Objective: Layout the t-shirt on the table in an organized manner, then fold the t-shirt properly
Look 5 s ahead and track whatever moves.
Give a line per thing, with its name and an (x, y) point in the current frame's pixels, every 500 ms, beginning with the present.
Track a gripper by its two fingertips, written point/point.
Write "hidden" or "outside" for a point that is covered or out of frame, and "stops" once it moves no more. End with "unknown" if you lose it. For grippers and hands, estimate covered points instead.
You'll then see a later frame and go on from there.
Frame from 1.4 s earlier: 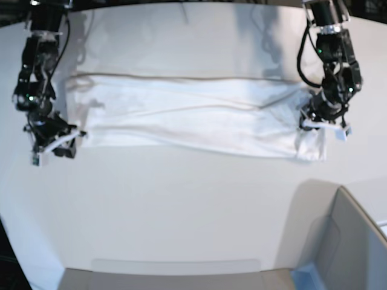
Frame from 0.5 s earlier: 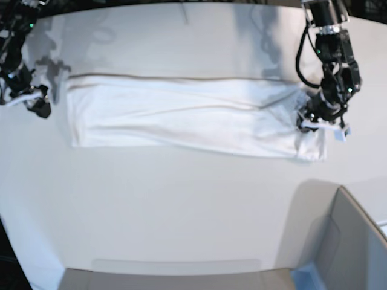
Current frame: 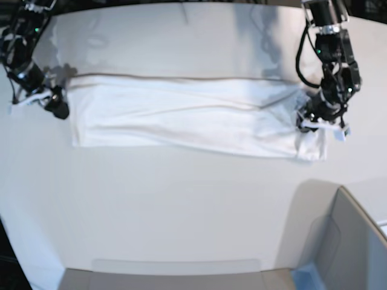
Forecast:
white t-shirt: (200, 115) (189, 116) (179, 117) (175, 119) (186, 121) (196, 122) (202, 120) (208, 118) (214, 118) stops
robot's left gripper: (301, 125)/(294, 130) (290, 129)/(283, 133) (286, 128)/(279, 132) (285, 128)/(277, 131) (308, 122)/(301, 127) (314, 116)/(308, 121) (314, 116)/(307, 121) (313, 116)/(307, 121) (313, 116)/(307, 120) (313, 115)/(306, 120) (312, 112)/(306, 116)
robot's right gripper: (61, 119)/(53, 112) (88, 124)/(78, 118) (88, 121)/(87, 120) (46, 138)/(45, 138) (106, 150)/(105, 150) (144, 145)/(142, 145) (159, 133)/(158, 133) (190, 133)/(173, 143) (201, 129)/(186, 140) (199, 146)/(184, 157) (225, 147)/(211, 160)

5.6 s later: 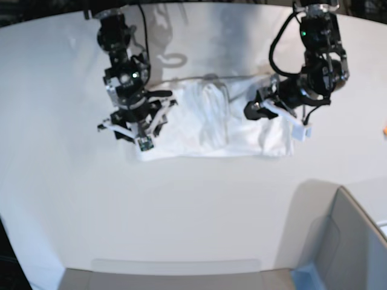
white t-shirt: (214, 118) (213, 121) (213, 129) (211, 130) (210, 130) (208, 132) (208, 135) (215, 135) (216, 132) (210, 124) (206, 117)
robot's left gripper: (250, 111)/(243, 112) (194, 113)/(185, 110) (219, 122)/(210, 121) (292, 148)/(278, 152) (295, 141)/(278, 145) (273, 132)/(255, 133) (271, 135)/(266, 136) (278, 149)/(275, 149) (243, 146)/(240, 145) (194, 133)/(191, 132) (198, 132)/(195, 131)
robot's right gripper: (150, 138)/(132, 142) (145, 128)/(128, 133) (145, 128)/(129, 133) (144, 128)/(127, 132) (143, 128)/(126, 132) (142, 128)/(126, 132) (142, 128)/(126, 132) (147, 130)/(130, 134) (163, 130)/(147, 136) (181, 123)/(165, 129) (165, 127)/(147, 132)

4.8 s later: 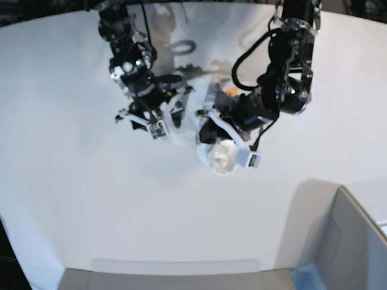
white t-shirt: (207, 120) (205, 114) (203, 108) stops
robot's left gripper: (199, 134)/(196, 133) (195, 118)/(185, 114) (199, 134)/(190, 132) (199, 101)/(191, 99) (152, 89)/(144, 85) (194, 124)/(186, 122) (192, 113)/(184, 110) (198, 112)/(190, 109) (216, 121)/(207, 118) (193, 109)/(184, 106) (165, 101)/(157, 95)
robot's right gripper: (174, 128)/(156, 134) (153, 131)/(136, 134) (127, 136)/(109, 137) (112, 143)/(94, 143) (110, 141)/(92, 140) (91, 140)/(73, 138) (90, 141)/(72, 139) (90, 140)/(72, 138) (90, 140)/(72, 138) (90, 140)/(72, 138) (83, 141)/(65, 138)

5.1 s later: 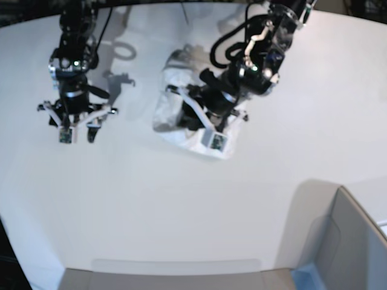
white t-shirt: (202, 108) (201, 107) (198, 103) (192, 103) (189, 103) (189, 103) (186, 101) (178, 102) (180, 102) (183, 104) (194, 109)
robot's left gripper: (182, 121)/(173, 116) (208, 111)/(208, 111) (189, 76)/(189, 76) (156, 91)/(156, 91) (126, 103)/(123, 102) (147, 115)/(146, 115) (166, 107)/(166, 107) (142, 106)/(141, 106) (198, 144)/(198, 143) (214, 131)/(213, 131) (239, 109)/(239, 109)
robot's right gripper: (85, 141)/(67, 138) (85, 142)/(68, 139) (85, 142)/(68, 139) (84, 142)/(66, 139) (78, 143)/(60, 139) (58, 143)/(42, 136) (60, 140)/(44, 133) (61, 134)/(45, 127) (134, 118)/(118, 119) (160, 88)/(146, 89) (152, 133)/(138, 133)

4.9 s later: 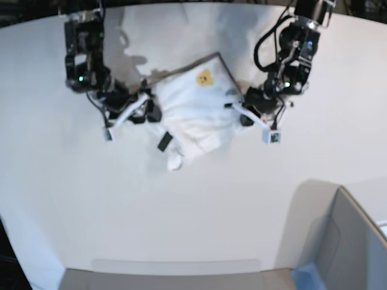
white t-shirt: (195, 110) (192, 106) (189, 103) (190, 103) (190, 103) (197, 104) (231, 109) (260, 114) (264, 113) (268, 113) (268, 113)
robot's left gripper: (239, 116)/(238, 116) (235, 86)/(234, 85) (230, 111)/(229, 111) (150, 81)/(149, 80) (135, 63)/(134, 63) (148, 86)/(147, 85) (199, 130)/(198, 130) (201, 107)/(201, 107) (219, 95)/(218, 95) (246, 156)/(246, 156) (308, 117)/(308, 117)
robot's right gripper: (155, 119)/(141, 119) (184, 167)/(169, 171) (138, 179)/(128, 181) (51, 142)/(51, 142) (45, 133)/(45, 133) (46, 129)/(46, 129) (46, 128)/(46, 128) (45, 130)/(45, 129) (50, 129)/(50, 129) (104, 138)/(104, 138) (118, 95)/(118, 95)

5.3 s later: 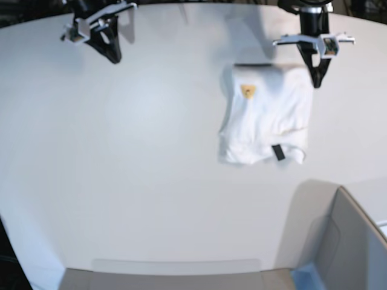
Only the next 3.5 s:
robot's left gripper: (305, 85)/(304, 85) (304, 26)/(303, 26) outside outside outside outside outside outside
robot's right gripper: (114, 66)/(113, 66) (104, 23)/(104, 23) outside outside outside outside outside outside

